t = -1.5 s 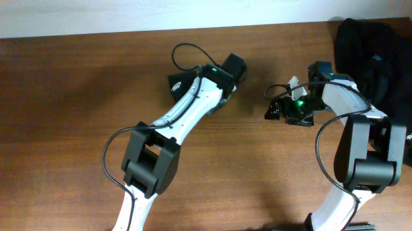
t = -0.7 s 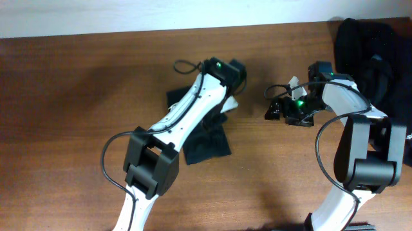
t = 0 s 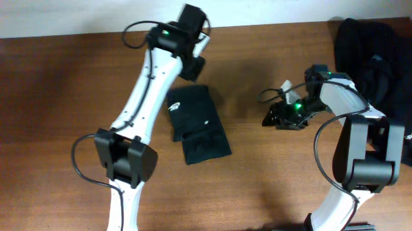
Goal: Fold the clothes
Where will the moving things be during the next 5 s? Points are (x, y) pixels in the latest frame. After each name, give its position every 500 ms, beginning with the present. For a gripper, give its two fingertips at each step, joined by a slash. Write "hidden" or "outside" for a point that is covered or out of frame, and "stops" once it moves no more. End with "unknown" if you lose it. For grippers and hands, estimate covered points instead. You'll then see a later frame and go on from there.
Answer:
black garment with white logo: (198, 124) (198, 124) (198, 124) (200, 124) (208, 121) (223, 116) (232, 114) stops
robot's left gripper: (179, 70)/(185, 72) (155, 69)/(161, 71) (159, 68)/(164, 69) (157, 67)/(163, 68) (146, 67)/(151, 67) (149, 70)/(155, 69) (149, 78)/(156, 78) (149, 81)/(156, 81) stops
robot's right gripper: (263, 125)/(273, 127) (226, 132)/(226, 132) (197, 140)/(197, 139) (202, 147)/(202, 147) (226, 135)/(226, 135) (245, 117)/(260, 114) (243, 101)/(262, 99) (226, 113)/(243, 113) (222, 115)/(239, 116) (229, 113)/(248, 116) (228, 109)/(247, 112)

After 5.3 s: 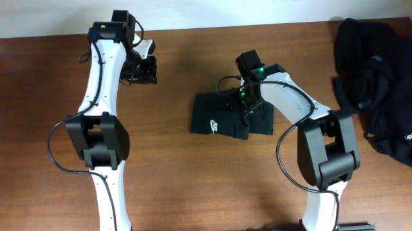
black garment with white logo: (232, 114) (233, 114) (235, 114) (237, 114) (239, 114) (246, 114) (251, 115) stops
robot's left gripper: (149, 82)/(156, 82) (149, 82)/(156, 81) (149, 82)/(156, 81) (149, 82)/(156, 81) (149, 82)/(156, 82) (149, 82)/(156, 82) (149, 82)/(156, 82) (149, 82)/(156, 82) (157, 74)/(163, 74) (205, 82)/(205, 82) (222, 97)/(222, 97)
robot's right gripper: (228, 109)/(246, 112) (232, 112)/(240, 114) (236, 115)/(240, 116) (237, 104)/(237, 104) (246, 107)/(247, 107) (258, 107)/(258, 107) (269, 109)/(269, 109) (267, 108)/(277, 110) (263, 104)/(281, 107) (259, 103)/(259, 103) (253, 115)/(253, 115)

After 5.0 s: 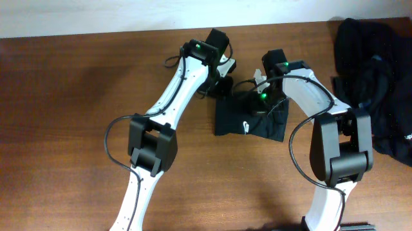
robot's left gripper: (222, 97)/(222, 97) (217, 105)/(217, 105) (202, 99)/(203, 99) (210, 76)/(216, 77) (237, 94)/(238, 94) (237, 115)/(238, 115) (249, 96)/(251, 98) (253, 108)/(255, 110) (253, 94)/(262, 101) (226, 69)/(226, 69) (221, 65)/(221, 65)
robot's right gripper: (253, 115)/(253, 115) (262, 119)/(262, 119) (266, 120)/(267, 120) (250, 104)/(275, 102) (289, 84)/(318, 91) (322, 87)/(351, 100) stops

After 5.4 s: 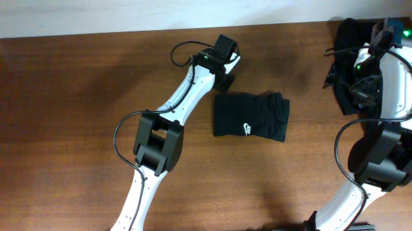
black garment with white logo: (251, 115) (251, 115) (251, 115) (251, 116) (250, 116) (251, 119) (257, 128) stops
robot's left gripper: (220, 78)/(220, 78) (216, 88)/(216, 88) (212, 116)/(212, 116) (211, 84)/(211, 84) (226, 84)/(226, 84) (219, 118)/(219, 118) (237, 130)/(237, 130) (223, 96)/(241, 104) (236, 106)/(249, 124) (238, 115)/(249, 132) (245, 127)/(246, 128)

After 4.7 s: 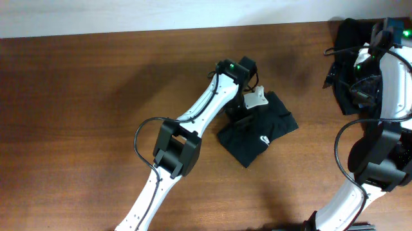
black garment with white logo: (257, 128) (256, 125) (225, 106) (180, 93) (114, 89) (60, 91) (51, 90) (42, 89) stops
robot's left gripper: (241, 120)/(248, 131) (245, 126)/(245, 127) (215, 100)/(217, 101) (170, 87)/(172, 88) (105, 85)/(107, 85) (44, 101)/(46, 101) (23, 101)/(33, 100) (15, 99)/(46, 94) outside/(28, 75) (46, 76)/(46, 76) (45, 92)/(45, 92)

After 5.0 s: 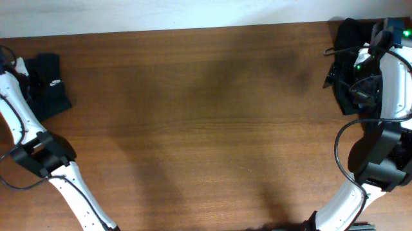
black garment with white logo: (43, 87) (37, 95) (32, 102) (27, 108) (24, 111) (22, 114) (21, 116) (20, 115) (18, 114) stops
robot's left gripper: (45, 92)/(45, 92) (49, 102)/(49, 102) (43, 119)/(43, 119) (17, 137)/(18, 137) (10, 106)/(15, 103) (46, 72)/(46, 72) (52, 93)/(52, 93) (51, 96)/(51, 96) (43, 90)/(46, 90) (51, 103)/(51, 103) (53, 106)/(53, 106)

